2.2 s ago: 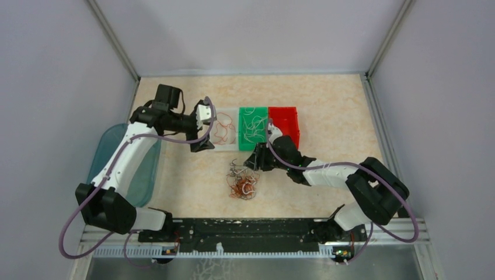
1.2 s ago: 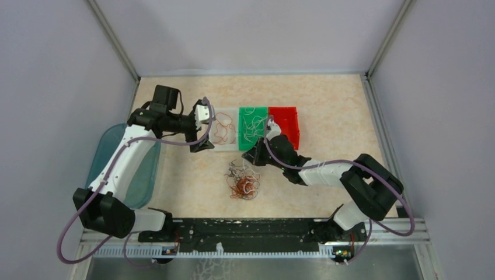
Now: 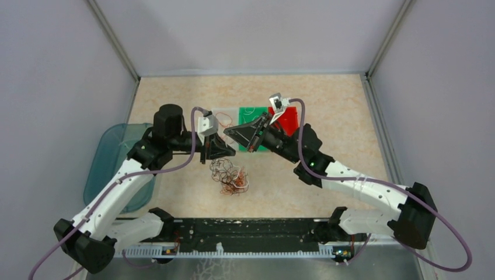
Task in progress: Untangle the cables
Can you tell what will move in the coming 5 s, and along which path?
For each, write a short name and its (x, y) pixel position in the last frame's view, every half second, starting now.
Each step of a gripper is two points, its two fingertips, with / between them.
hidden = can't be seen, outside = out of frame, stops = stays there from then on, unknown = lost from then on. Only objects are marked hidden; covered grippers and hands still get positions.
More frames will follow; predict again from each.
white cable: (232, 173) (231, 176) (230, 179) (228, 172) (222, 148) (216, 124) (212, 107) (211, 105) (211, 102) (199, 89) (185, 79)
orange cable: (236, 182) (235, 185) (235, 189) (235, 188) (236, 181) (237, 174) (239, 171) (239, 176) (240, 182) (247, 182) (255, 177)
black cable: (225, 172) (226, 177) (226, 182) (227, 183) (226, 176) (226, 170) (227, 167) (230, 169) (232, 170) (238, 169) (247, 169)
robot's left gripper: (236, 153)/(236, 153) (236, 145)/(236, 145) (237, 146)/(237, 146) (238, 140)/(238, 140) (232, 109)/(232, 109) (212, 63)/(212, 63) (197, 44)/(197, 44) (202, 47)/(202, 47) (196, 36)/(196, 36) (167, 8)/(167, 8) outside
robot's right gripper: (224, 129)/(224, 129) (244, 150)/(252, 141) (232, 156)/(239, 146) (227, 164)/(233, 155) (235, 169)/(241, 162) (242, 170)/(250, 164) (239, 157)/(251, 145) (216, 154)/(224, 139) (214, 155)/(223, 145) (230, 174)/(238, 166) (238, 178)/(246, 171)

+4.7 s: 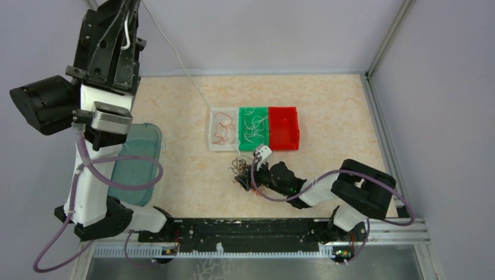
white cable: (189, 78) (181, 79) (126, 62) (57, 41) (227, 87) (231, 105) (235, 114) (236, 105) (237, 89) (244, 84) (250, 102)
orange cable: (253, 181) (256, 174) (268, 173) (281, 175) (266, 198) stops
black cable: (243, 168) (251, 170) (260, 171) (270, 172) (243, 191) stops
robot's left gripper: outside outside outside outside (200, 21)/(200, 21) (216, 40)/(216, 40) (228, 55)/(228, 55) (235, 36)/(235, 36) (240, 3)/(240, 3) outside (258, 7)/(258, 7)
robot's right gripper: (235, 177)/(243, 170) (247, 178)/(253, 174) (270, 167)/(271, 166) (273, 175)/(277, 174) (252, 175)/(263, 165) (247, 132)/(261, 124) (233, 129)/(244, 123) (247, 122)/(259, 116) (260, 126)/(275, 122) (265, 129)/(279, 125) (269, 132)/(282, 129)

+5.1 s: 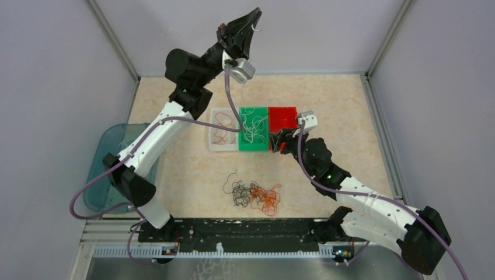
white cable: (251, 105) (254, 117) (256, 119) (258, 118) (260, 118) (258, 121) (255, 128) (252, 132) stops
robot's left gripper: (260, 10)/(260, 10) (260, 45)/(260, 45) (261, 62)/(261, 62) (279, 64)/(279, 64) (282, 82)/(282, 82) (275, 82)/(275, 82) (248, 90)/(248, 90) (236, 102)/(236, 102) (248, 131)/(248, 131) (251, 124)/(251, 124) (254, 120)/(254, 130)
robot's right gripper: (269, 132)/(283, 128) (274, 129)/(288, 127) (277, 132)/(289, 129) (273, 132)/(289, 129) (262, 124)/(278, 119) (263, 107)/(264, 107) (270, 122)/(270, 122) (255, 113)/(255, 113) (251, 122)/(257, 120) (265, 105)/(272, 104) (292, 109)/(299, 109)

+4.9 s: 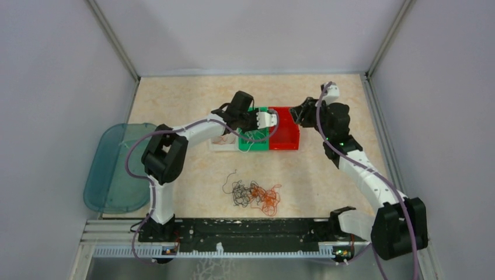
robot's left gripper: (256, 122)/(256, 126) (255, 98)/(257, 119) (232, 65)/(240, 90) (207, 64)/(219, 87) (198, 64)/(212, 84) (194, 60)/(208, 80) (191, 60)/(205, 80) (187, 61)/(202, 81) stops
robot's right gripper: (289, 109)/(296, 109) (288, 114)/(295, 115) (254, 137)/(261, 135) (242, 157)/(249, 147) (241, 149)/(243, 144) (249, 136)/(249, 135) (234, 140)/(242, 129) (230, 140)/(240, 129) (233, 136)/(238, 130) (244, 123)/(244, 123) (248, 141)/(257, 131)

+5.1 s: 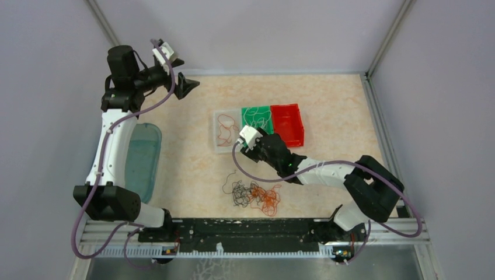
orange cable: (265, 199) (265, 199) (265, 199) (265, 199) (265, 199) (265, 199) (265, 199) (265, 199) (265, 199) (260, 193) (249, 175)
robot's left gripper: (184, 62)/(199, 82) (185, 63)/(199, 82) (183, 62)/(197, 81) (181, 62)/(196, 80) (181, 61)/(196, 80) (183, 66)/(197, 85) (198, 109)/(205, 130) (211, 138)/(213, 160) (210, 133)/(214, 155) (211, 132)/(215, 154) (213, 129)/(217, 152)
robot's right gripper: (248, 147)/(256, 136) (244, 152)/(248, 141) (247, 148)/(249, 141) (254, 129)/(254, 129) (253, 127)/(253, 127) (250, 133)/(253, 129) (246, 119)/(259, 108) (268, 155)/(288, 151) (269, 192)/(280, 192) (273, 189)/(274, 189) (252, 149)/(252, 149)

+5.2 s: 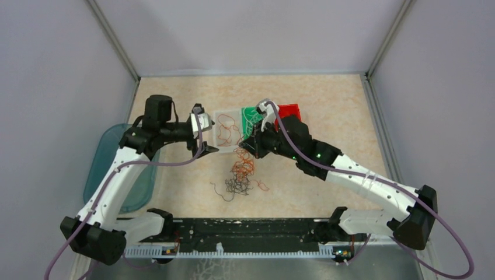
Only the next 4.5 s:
orange cable: (244, 168) (238, 165) (233, 164) (230, 162) (231, 158) (232, 154) (234, 155) (236, 147) (234, 150) (232, 156)
black cable: (236, 186) (233, 185) (231, 185) (229, 184) (230, 179) (231, 174) (233, 174) (233, 166) (237, 168) (241, 173)
robot's left gripper: (215, 125)/(219, 149) (227, 130)/(228, 152) (229, 140)/(229, 142) (227, 128)/(227, 128) (227, 125)/(227, 125) (232, 127)/(232, 127) (236, 123)/(236, 123) (237, 112)/(237, 112) (230, 87)/(230, 87) (221, 65)/(221, 65)
robot's right gripper: (240, 143)/(240, 143) (226, 150)/(226, 150) (223, 150)/(223, 150) (221, 152)/(222, 151) (238, 159)/(243, 148) (239, 138)/(248, 126) (225, 135)/(234, 123) (219, 139)/(231, 129) (230, 157)/(243, 149) (241, 172)/(252, 167)

